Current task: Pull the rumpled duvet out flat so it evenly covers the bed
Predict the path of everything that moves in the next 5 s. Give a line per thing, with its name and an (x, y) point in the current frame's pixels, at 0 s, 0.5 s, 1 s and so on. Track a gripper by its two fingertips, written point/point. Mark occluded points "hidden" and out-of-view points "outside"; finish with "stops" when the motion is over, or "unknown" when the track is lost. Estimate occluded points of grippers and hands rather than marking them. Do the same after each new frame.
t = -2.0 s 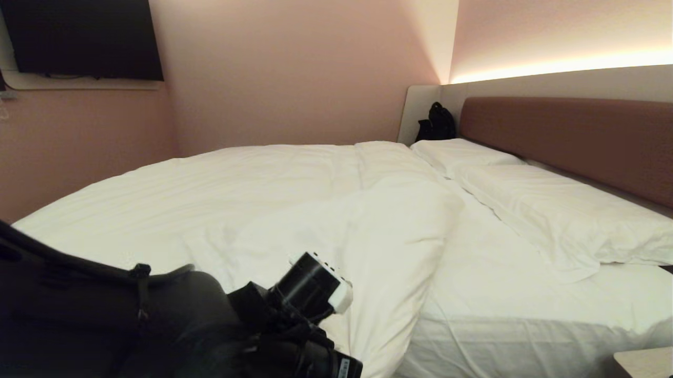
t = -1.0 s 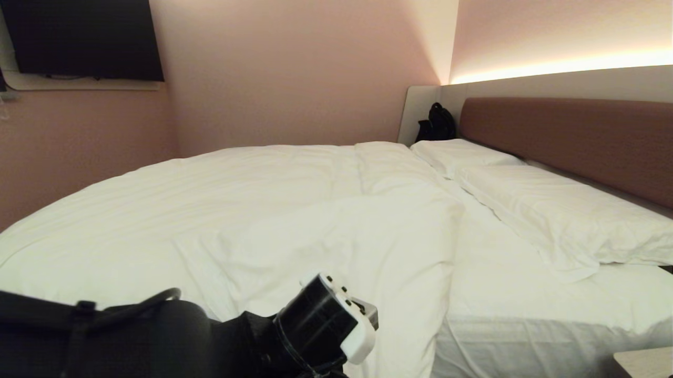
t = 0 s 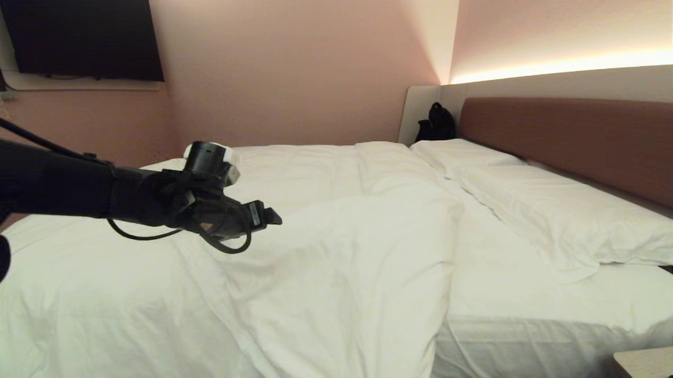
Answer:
robot's left gripper: (239, 233)/(281, 220) (252, 230)/(266, 226) (253, 229)/(254, 229) (238, 235)/(257, 228) (231, 250)/(261, 241) (227, 256)/(262, 246) (228, 261)/(264, 251) (231, 261)/(264, 252) (247, 259)/(252, 257) (262, 255)/(264, 255) (299, 250)/(301, 250)

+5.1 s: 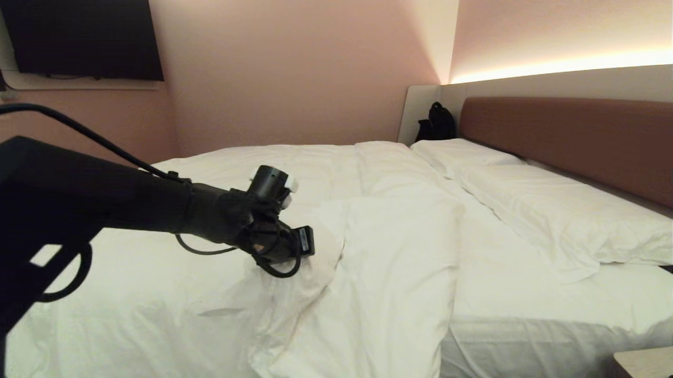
white duvet: (244, 264) (250, 265) (256, 266) (260, 267) stops
robot's left gripper: (305, 252)/(307, 252) (346, 276)/(349, 276) (372, 320)/(375, 321) (387, 359)/(405, 366) outside (293, 321)/(359, 352) (138, 255)/(195, 255) (33, 252)/(37, 252) outside outside outside

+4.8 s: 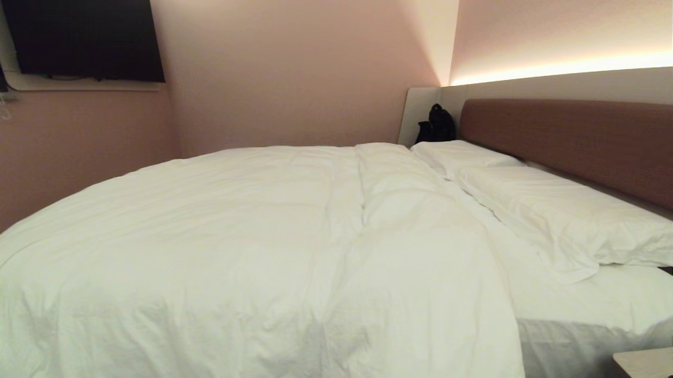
robot's right gripper: outside outside outside outside outside outside outside outside (644, 290)/(644, 290) (533, 297)/(533, 297) (520, 287)/(522, 287)

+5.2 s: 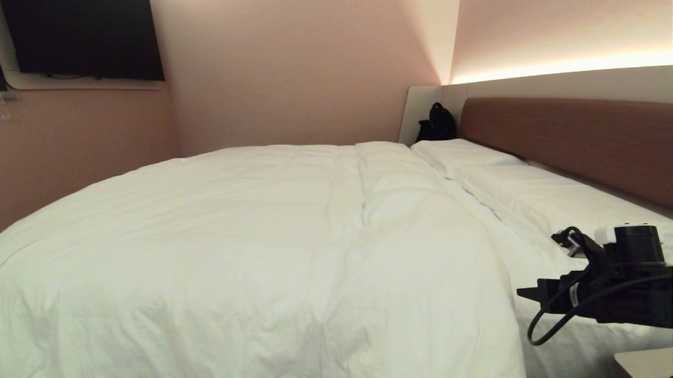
white duvet: (265, 269) (265, 269) (265, 269) (265, 269) (266, 269) (268, 269) (273, 270) (281, 271) stops
robot's right gripper: (515, 291)/(528, 291) (507, 306)/(539, 306) (483, 311)/(521, 310) (467, 303)/(507, 303) (463, 305)/(504, 305) (478, 311)/(494, 312) (507, 320)/(508, 320) (554, 326)/(555, 326) (578, 332)/(578, 332) (549, 342)/(566, 342) (536, 337)/(578, 334)

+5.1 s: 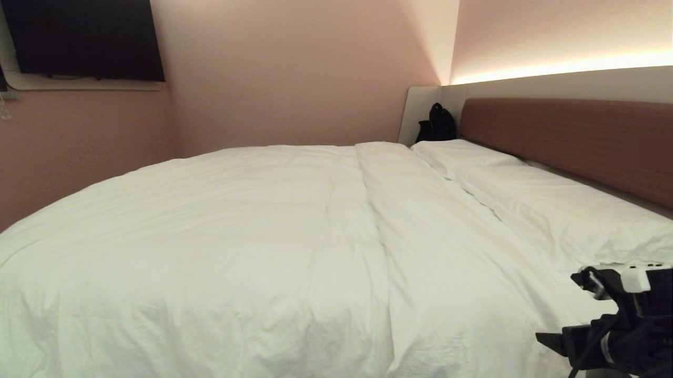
robot's right gripper: (536, 334)/(580, 330) (615, 253)/(642, 252) outside outside outside outside outside outside outside stops

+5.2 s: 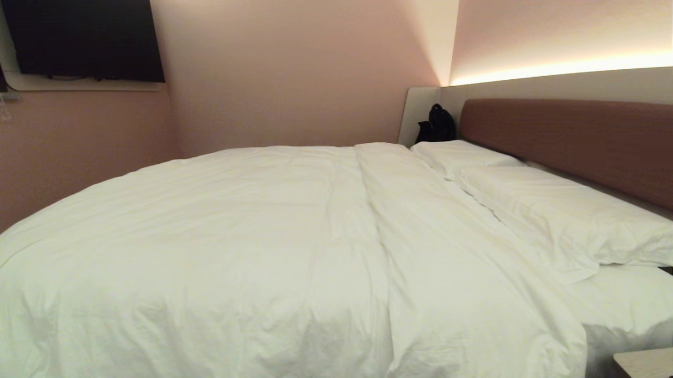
white duvet: (283, 272) (302, 273) (322, 274) (343, 274) (368, 274) (386, 273) (404, 271) (422, 270) (439, 269) (456, 268) (466, 268)

